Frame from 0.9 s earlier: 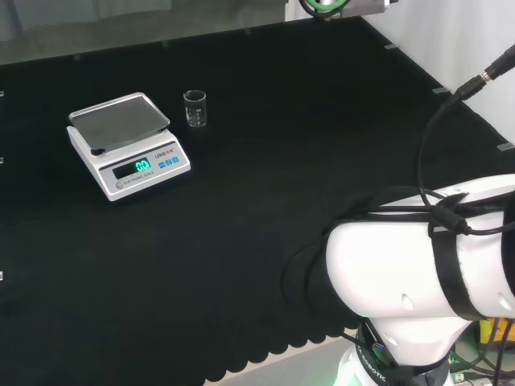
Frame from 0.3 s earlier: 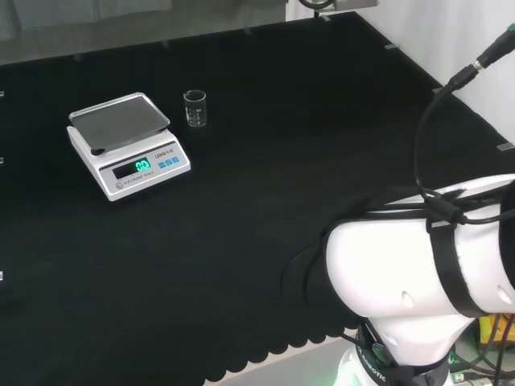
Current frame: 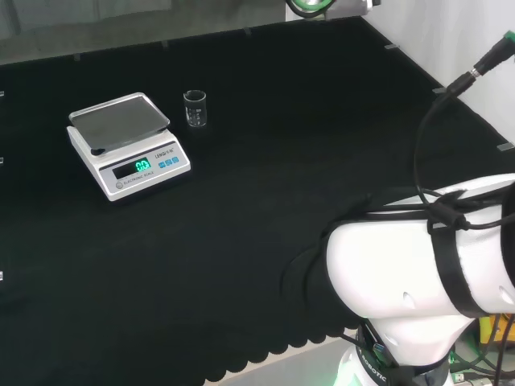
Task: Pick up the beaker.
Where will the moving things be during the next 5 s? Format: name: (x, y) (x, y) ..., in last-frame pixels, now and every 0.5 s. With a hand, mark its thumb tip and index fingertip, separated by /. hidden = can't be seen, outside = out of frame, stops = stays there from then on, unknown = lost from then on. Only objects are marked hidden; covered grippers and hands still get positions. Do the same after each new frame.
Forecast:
white and black robot hand: outside outside (150, 15)/(219, 11) (146, 23)/(213, 17) (152, 26)/(215, 18) (160, 32)/(219, 23) (163, 44)/(219, 33) (169, 61)/(223, 47) (167, 72)/(221, 57) (166, 77)/(218, 61) (167, 84)/(217, 67)

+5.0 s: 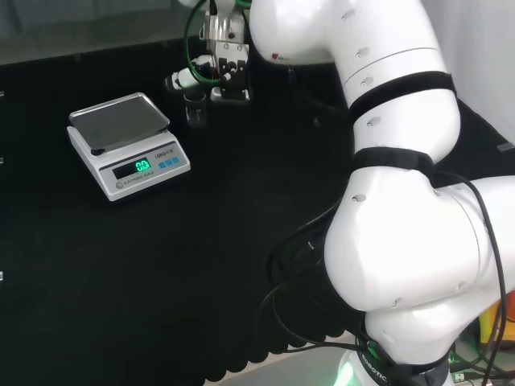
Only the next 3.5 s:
small clear glass beaker: (196, 109) (196, 109) (195, 111) (194, 113) (193, 110) (188, 89) (183, 68) (179, 51)
white and black robot hand: (167, 84)/(217, 67) (171, 97)/(217, 79) (174, 104)/(212, 86) (177, 110)/(206, 93) (179, 111)/(201, 95) (172, 91)/(195, 74) (165, 71)/(189, 53) (160, 55)/(184, 37)

